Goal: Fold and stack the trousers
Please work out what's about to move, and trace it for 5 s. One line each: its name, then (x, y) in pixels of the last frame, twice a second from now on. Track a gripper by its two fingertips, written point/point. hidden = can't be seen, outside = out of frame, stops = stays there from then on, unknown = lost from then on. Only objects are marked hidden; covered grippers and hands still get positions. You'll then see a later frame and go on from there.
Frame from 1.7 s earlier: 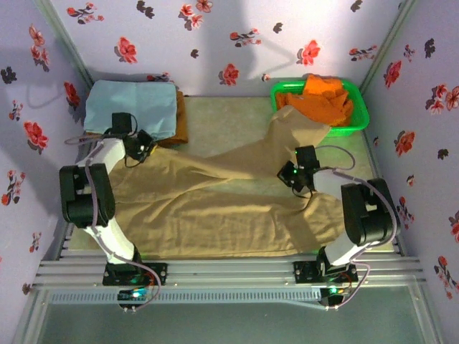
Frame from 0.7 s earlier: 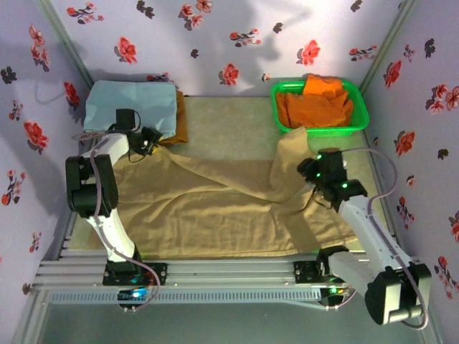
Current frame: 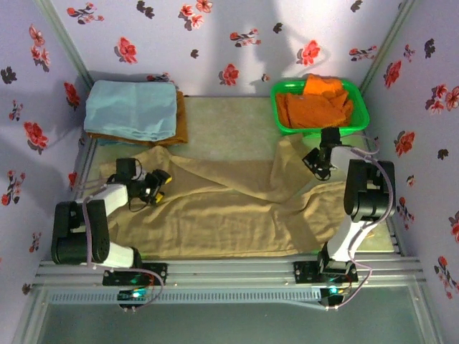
tan trousers: (227, 204) (229, 203) (231, 203) (232, 202) (232, 202) (232, 201) (232, 201) (232, 197) (232, 192) stops
robot's left gripper: (163, 193)/(170, 179) (167, 187)/(173, 173) (162, 192)/(168, 178) (176, 190)/(185, 177) (159, 193)/(167, 180) (157, 178)/(167, 164) (160, 205)/(173, 191) (158, 201)/(168, 184) (161, 187)/(170, 171) (105, 210)/(109, 187) (108, 235)/(107, 220)
robot's right gripper: (309, 167)/(310, 167) (339, 187)/(340, 187) (327, 172)/(328, 172) (293, 167)/(293, 167) (308, 165)/(308, 165) (309, 159)/(313, 164) (323, 203)/(323, 203) (330, 198)/(330, 198) (332, 194)/(332, 194) (301, 179)/(303, 182) (296, 185)/(300, 190)

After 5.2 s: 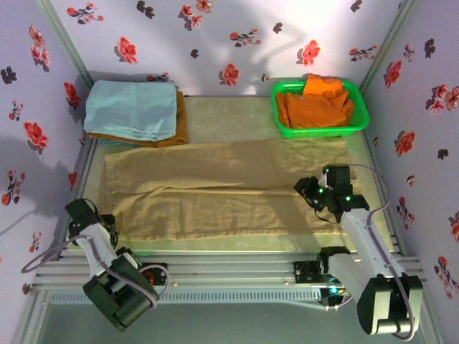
tan trousers: (232, 190) (232, 190) (232, 190) (232, 189) (233, 188) (232, 188) (231, 187) (230, 178) (228, 168) (225, 166) (222, 163)
robot's left gripper: (109, 238)/(108, 225) (105, 234)/(106, 225) (104, 219)/(104, 219) (110, 203)/(110, 203) (112, 193)/(112, 193) (113, 193)/(113, 192) (110, 190)/(110, 189) (100, 185)/(100, 185) (95, 152)/(95, 152) (104, 152)/(104, 151) (104, 150)/(108, 131)
robot's right gripper: (296, 187)/(300, 192) (295, 188)/(301, 195) (301, 187)/(309, 195) (331, 201)/(335, 207) (315, 226)/(324, 239) (320, 230)/(323, 235) (323, 221)/(323, 221) (329, 205)/(329, 206) (325, 155)/(325, 155) (316, 143)/(316, 143) (312, 137)/(321, 143)

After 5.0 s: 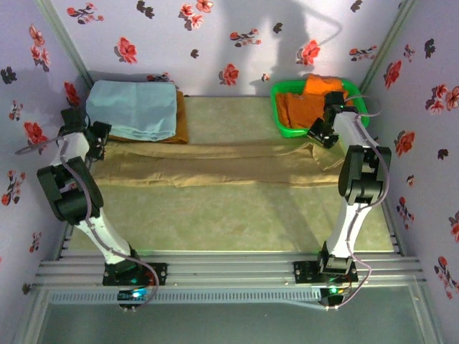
tan trousers: (222, 163) (222, 164) (223, 167) (226, 176) (227, 183) stops
robot's left gripper: (104, 150)/(109, 131) (130, 161)/(136, 146) (139, 181)/(139, 180) (123, 207)/(123, 207) (135, 183)/(135, 182) (142, 186)/(142, 185) (142, 185)/(142, 185) (142, 185)/(142, 185) (142, 185)/(142, 185) (141, 182)/(141, 179) (148, 173)/(149, 173)
robot's right gripper: (312, 137)/(321, 143) (263, 149)/(264, 149) (250, 172)/(250, 172) (253, 192)/(253, 192) (323, 162)/(328, 170) (323, 179)/(325, 186) (324, 174)/(327, 181) (328, 174)/(328, 174) (342, 141)/(342, 141) (336, 141)/(340, 147) (268, 180)/(268, 180)

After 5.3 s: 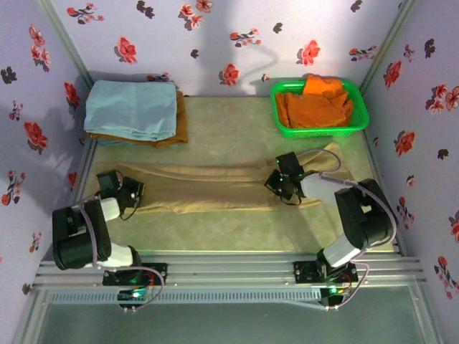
robot's left gripper: (142, 187)/(142, 186) (129, 193)/(131, 183) (151, 183)/(157, 168) (159, 179)/(163, 171) (161, 177)/(161, 176) (158, 178)/(161, 172) (161, 183)/(163, 178) (160, 185)/(163, 176) (160, 190)/(163, 183) (157, 182)/(160, 175) (160, 181)/(160, 181)
robot's right gripper: (271, 186)/(271, 186) (278, 181)/(283, 186) (275, 175)/(282, 182) (274, 177)/(279, 183) (276, 178)/(276, 179) (276, 176)/(276, 176) stops

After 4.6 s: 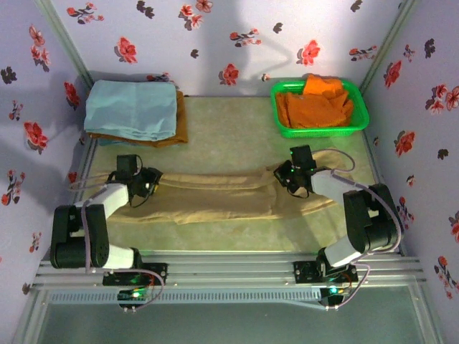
tan trousers: (226, 193) (225, 192) (224, 190) (224, 188) (223, 187) (223, 189) (222, 191) (211, 187) (204, 185) stops
robot's left gripper: (157, 183)/(161, 176) (159, 181)/(160, 180) (156, 165)/(156, 165) (150, 172)/(156, 157) (145, 183)/(149, 167) (138, 184)/(140, 169) (154, 179)/(160, 164) (147, 181)/(151, 167) (134, 185)/(140, 168) (143, 185)/(150, 169) (144, 187)/(152, 170)
robot's right gripper: (277, 176)/(277, 177) (279, 175)/(279, 176) (279, 161)/(280, 161) (274, 153)/(282, 161) (317, 178)/(317, 178) (327, 187)/(327, 188) (319, 173)/(320, 174) (296, 187)/(296, 187) (320, 172)/(334, 184) (329, 195)/(330, 196) (336, 183)/(336, 183)

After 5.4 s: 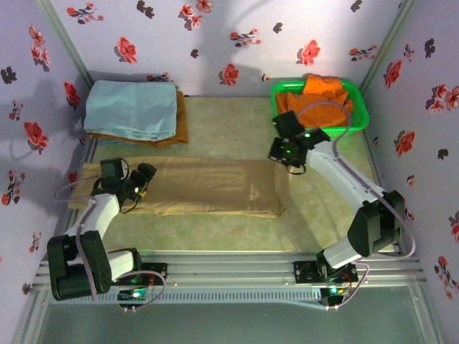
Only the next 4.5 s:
tan trousers: (187, 186) (176, 186) (174, 186) (173, 185) (172, 185) (172, 185) (172, 185) (184, 184) (212, 184) (231, 186)
robot's left gripper: (146, 187)/(154, 171) (148, 187)/(156, 171) (149, 186)/(157, 170) (150, 181)/(158, 165) (179, 185)/(191, 177) (176, 192)/(188, 184) (169, 185)/(182, 177) (166, 186)/(179, 177) (163, 183)/(176, 173) (165, 182)/(178, 173)
robot's right gripper: (280, 157)/(280, 157) (218, 163)/(219, 163) (197, 170)/(201, 171) (210, 161)/(224, 165) (255, 180)/(270, 186) (249, 194)/(257, 197) (253, 197)/(263, 201) (263, 197)/(263, 197) (310, 190)/(311, 190) (314, 197)/(326, 209)

